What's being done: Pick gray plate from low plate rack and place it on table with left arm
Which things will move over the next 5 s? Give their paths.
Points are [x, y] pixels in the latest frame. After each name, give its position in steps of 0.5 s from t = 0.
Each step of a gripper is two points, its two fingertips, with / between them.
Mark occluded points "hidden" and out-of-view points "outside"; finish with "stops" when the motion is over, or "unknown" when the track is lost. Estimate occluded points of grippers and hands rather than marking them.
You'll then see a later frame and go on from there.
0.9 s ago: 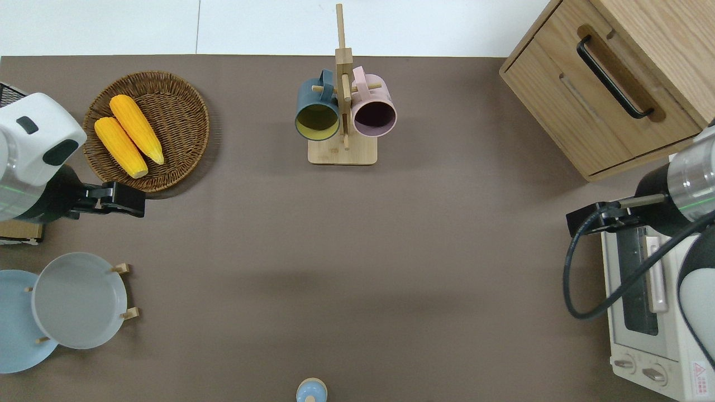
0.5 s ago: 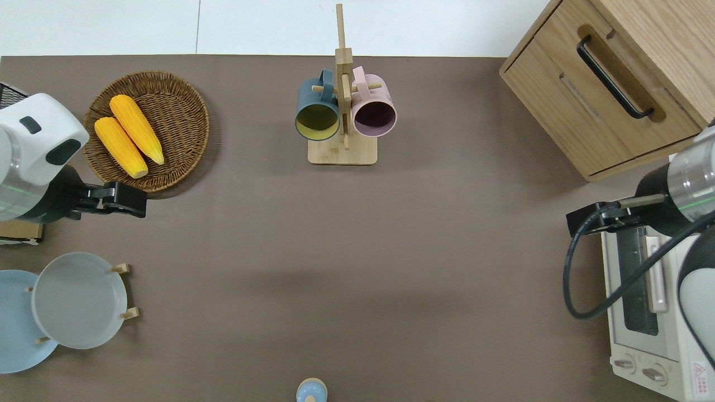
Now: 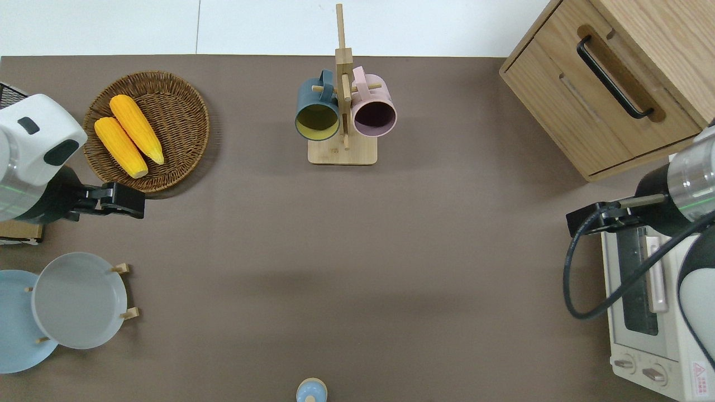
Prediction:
gray plate: [79, 300] [79, 300] [79, 300] [79, 300] [79, 300] [79, 300] [79, 300] [79, 300] [79, 300] [64, 304] [46, 308]
robot's left gripper: [140, 213]/[79, 216] [134, 230]/[74, 234] [131, 257]/[72, 262] [97, 274]/[38, 284] [57, 284]/outside [58, 286]/outside [66, 293]/[7, 304] [72, 299]/[16, 309] [59, 303]/[32, 307] [49, 303]/[40, 305] [20, 310]/[10, 312]

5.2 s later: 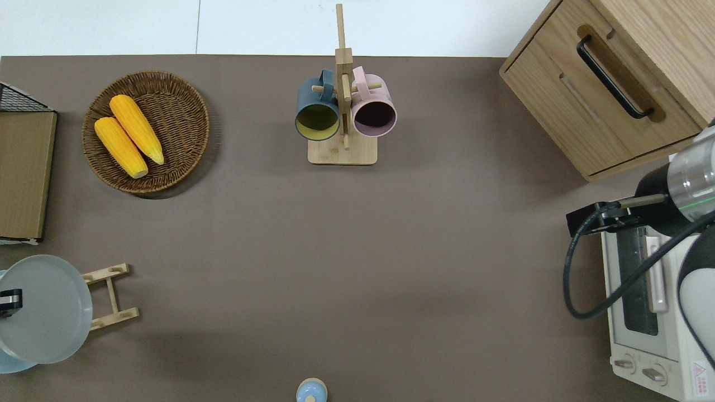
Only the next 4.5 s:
gray plate: [39, 309] [89, 299] [168, 293] [195, 288] [212, 287] [215, 288] [218, 290] stops
robot's left gripper: [6, 312]/outside [48, 299]/[40, 301] [137, 290]/[130, 291] [169, 285]/[164, 285] [190, 286]/[186, 286] [193, 288]/[188, 287] [196, 287]/[173, 286] [193, 285]/[168, 284] [163, 273]/[126, 273] [125, 262]/[74, 264]

